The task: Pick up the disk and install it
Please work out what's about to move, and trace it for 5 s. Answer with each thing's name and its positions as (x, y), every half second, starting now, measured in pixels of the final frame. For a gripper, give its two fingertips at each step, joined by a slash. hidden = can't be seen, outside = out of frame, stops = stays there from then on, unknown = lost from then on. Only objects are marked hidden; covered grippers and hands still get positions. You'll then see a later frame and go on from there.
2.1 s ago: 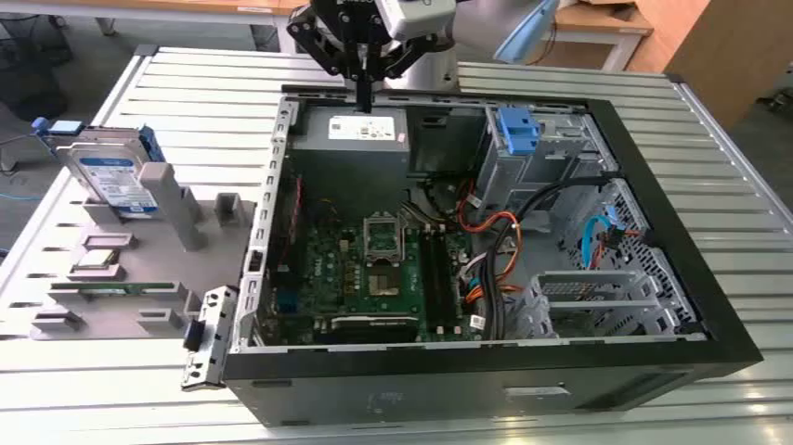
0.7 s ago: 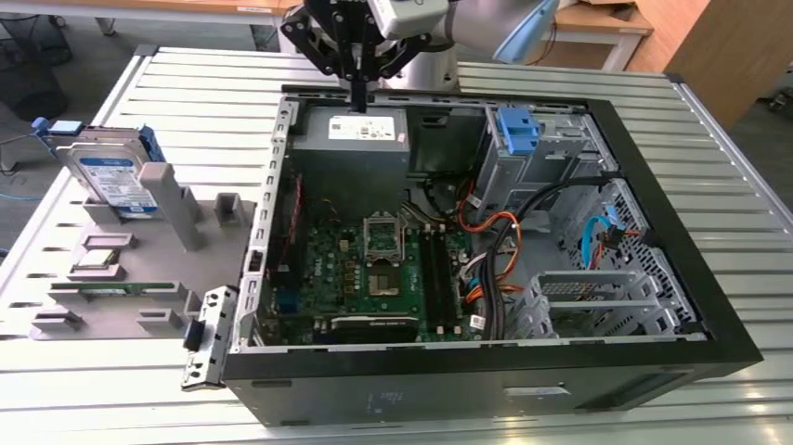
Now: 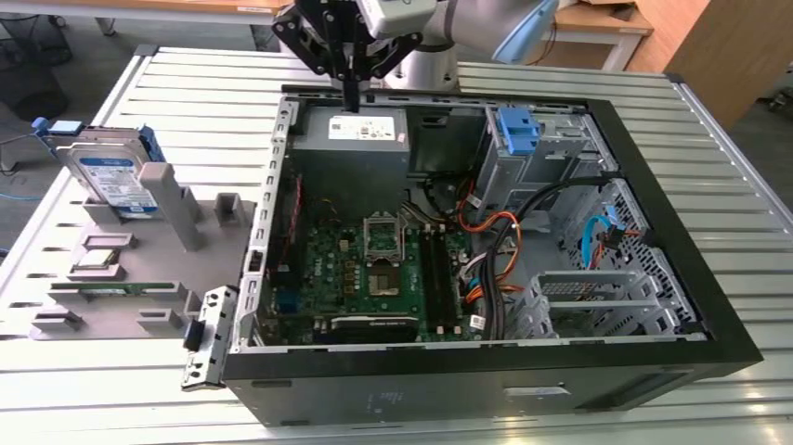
gripper: (353, 112)/(353, 112) (349, 112)/(349, 112) (345, 112)/(345, 112) (337, 112)/(337, 112) (327, 112)/(327, 112) (315, 112)/(315, 112) (302, 112)/(302, 112) (298, 112)/(298, 112) (298, 112)/(297, 112) (295, 112)/(295, 112) (288, 112)/(287, 112)

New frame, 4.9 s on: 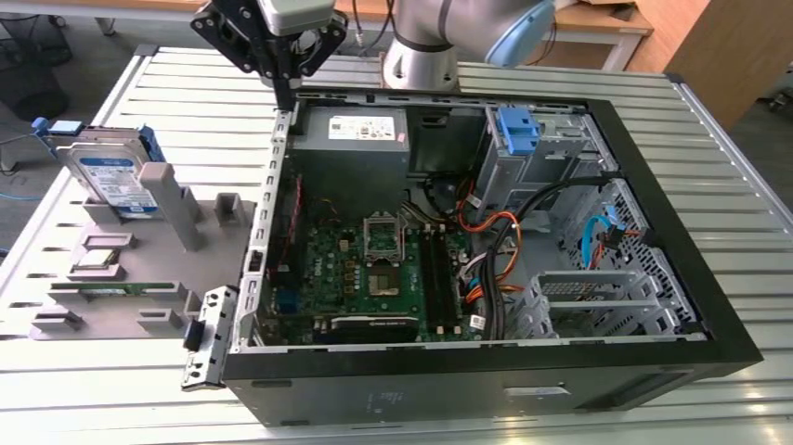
gripper: (289, 112)/(289, 112) (280, 112)/(280, 112) (272, 112)/(271, 112) (265, 112)/(265, 112) (258, 112)/(258, 112) (250, 112)/(250, 112) (242, 112)/(242, 112) (232, 112)/(232, 112) (225, 112)/(225, 112) (217, 112)/(217, 112) (214, 112)/(213, 112)

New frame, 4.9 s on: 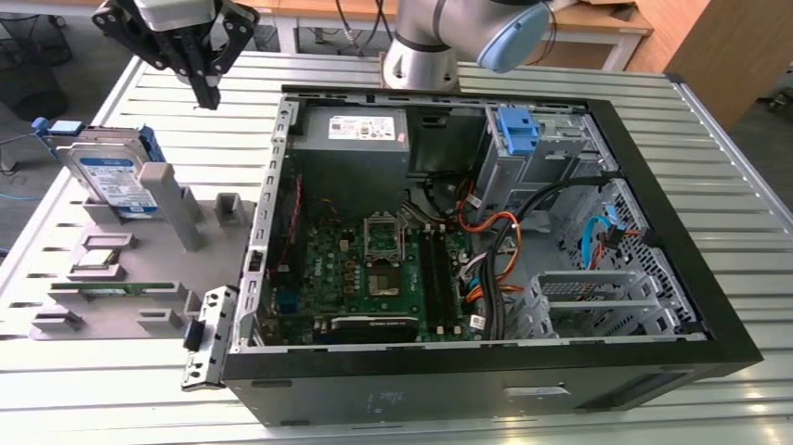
gripper: (214, 112)/(214, 112) (213, 112)/(213, 112) (212, 112)/(212, 112) (209, 112)/(209, 112) (203, 112)/(203, 112) (196, 112)/(195, 112) (187, 112)/(186, 112) (176, 112)/(176, 112) (165, 112)/(165, 112) (153, 112)/(153, 112) (142, 112)/(142, 112)

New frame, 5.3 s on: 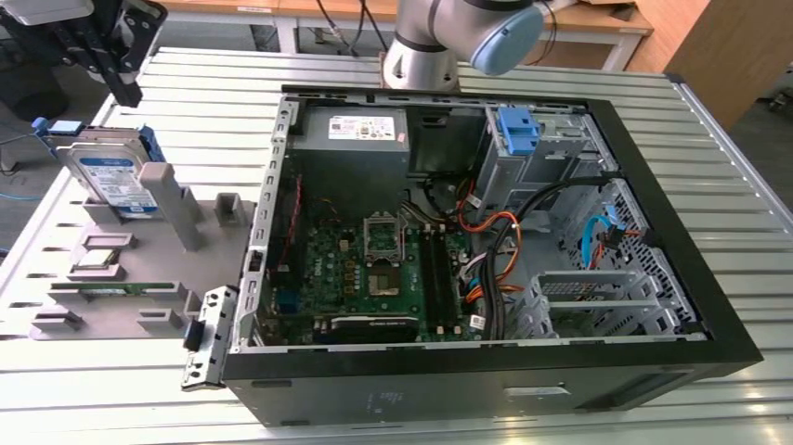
gripper: (136, 112)/(136, 112) (127, 112)/(127, 112) (117, 112)/(117, 112) (102, 112)/(101, 112) (83, 111)/(83, 111) (73, 112)/(72, 111) (72, 113)/(72, 113) (77, 118)/(77, 118) (83, 123)/(83, 123) stops

